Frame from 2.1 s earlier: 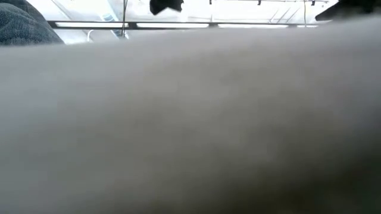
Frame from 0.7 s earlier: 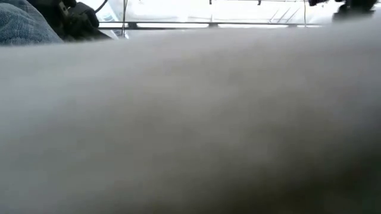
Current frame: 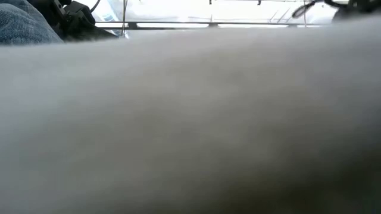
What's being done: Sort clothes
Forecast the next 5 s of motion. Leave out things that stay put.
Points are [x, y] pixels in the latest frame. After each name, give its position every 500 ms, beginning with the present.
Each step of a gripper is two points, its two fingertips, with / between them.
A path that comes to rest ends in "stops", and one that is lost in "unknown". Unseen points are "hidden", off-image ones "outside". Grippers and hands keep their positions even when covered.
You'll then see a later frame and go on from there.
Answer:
dark grey-green garment: hidden hidden [256, 15] [205, 9] hidden hidden hidden hidden hidden hidden hidden
left gripper: [119, 44]/[125, 41] [119, 44]/[125, 41] [119, 44]/[125, 41] [119, 44]/[124, 42] [116, 46]/[121, 43] [112, 48]/[118, 45] [114, 47]/[120, 44] [101, 48]/[113, 46] [73, 54]/[90, 53] [71, 55]/[84, 54] [68, 56]/[77, 55]
right gripper: [351, 48]/[366, 45] [363, 33]/[372, 30] outside outside outside outside outside outside [305, 36]/[324, 39] [315, 45]/[332, 46] [324, 53]/[339, 53]

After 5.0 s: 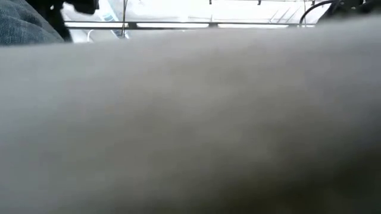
blue denim jeans: [21, 36] [21, 36] [21, 36] [23, 34] [24, 33] [55, 27] [121, 20] [154, 20] [168, 29] [165, 39] [158, 42]
left gripper: [68, 56]/[77, 55] outside [68, 56]/[80, 56] [56, 44]/[68, 43] [44, 32]/[56, 29] [76, 18]/[90, 17] [139, 12]/[150, 12] outside [205, 3]/[214, 2] [193, 24]/[209, 6] [187, 39]/[201, 14]

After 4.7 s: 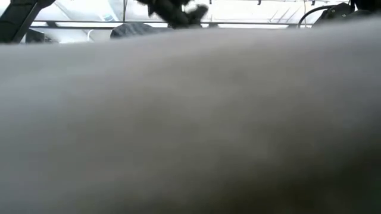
blue denim jeans: [158, 42] [158, 42] [158, 42] [158, 42] [158, 42] [158, 42] [158, 42] [168, 30] [183, 27] [174, 40] [164, 48]
left gripper: [185, 39]/[205, 8] [188, 39]/[200, 15] outside [135, 15]/[139, 6] [120, 44]/[133, 35] [125, 45]/[138, 39] [137, 39]/[146, 34] [160, 13]/[171, 11] [188, 4]/[199, 2] [194, 25]/[215, 10] [192, 35]/[211, 8]

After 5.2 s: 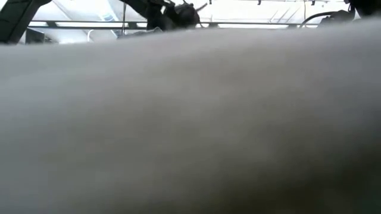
left gripper: [193, 33]/[207, 4] [170, 45]/[185, 43] [179, 53]/[192, 50] [198, 68]/[213, 63] [200, 57]/[217, 51] outside outside [83, 48]/[113, 30] [93, 51]/[103, 47] [80, 56]/[92, 53] [80, 56]/[92, 53]
right gripper: [327, 62]/[342, 62] [327, 63]/[342, 63] [327, 65]/[342, 65] [327, 68]/[342, 68] [327, 68]/[342, 68] [327, 68]/[342, 68] [330, 68]/[345, 68] [321, 59]/[338, 59] [306, 53]/[324, 53] [280, 52]/[295, 52] [257, 43]/[269, 43]

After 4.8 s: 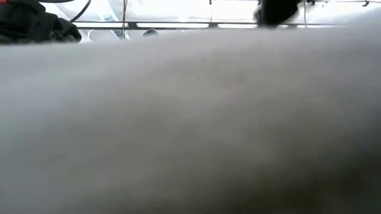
blue denim jeans: [164, 51] [164, 51] [164, 51] [164, 51] [164, 51] [164, 51] [164, 51] [164, 51] [159, 51] [152, 52] hidden
right gripper: [262, 45]/[274, 45] [249, 41]/[262, 40] [237, 38]/[251, 35] [229, 38]/[243, 36] [228, 45]/[241, 44] [226, 52]/[239, 52] [250, 48]/[262, 48] [245, 27]/[250, 22] [221, 27]/[227, 22] [199, 48]/[217, 48] outside

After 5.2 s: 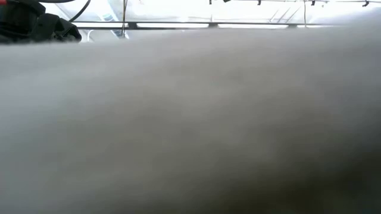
blue denim jeans: hidden hidden hidden hidden hidden hidden hidden hidden [161, 39] [162, 48] [164, 53]
grey bin with dark rim: hidden hidden hidden hidden hidden hidden hidden hidden [217, 48] [214, 56] hidden
left gripper: [80, 56]/[92, 53] [80, 56]/[92, 53] [80, 56]/[92, 53] [80, 56]/[92, 53] [80, 56]/[92, 53] [86, 54]/[97, 50] [91, 51]/[101, 48] [94, 49]/[103, 46] [97, 47]/[105, 44] stops
right gripper: outside [205, 48]/[223, 48] [182, 59]/[196, 59] [193, 37]/[203, 35] [205, 14]/[209, 11] [221, 18]/[217, 13] [227, 23]/[223, 17] [226, 24]/[225, 18] [225, 24]/[228, 19] [224, 29]/[230, 27] [234, 21]/[239, 19]

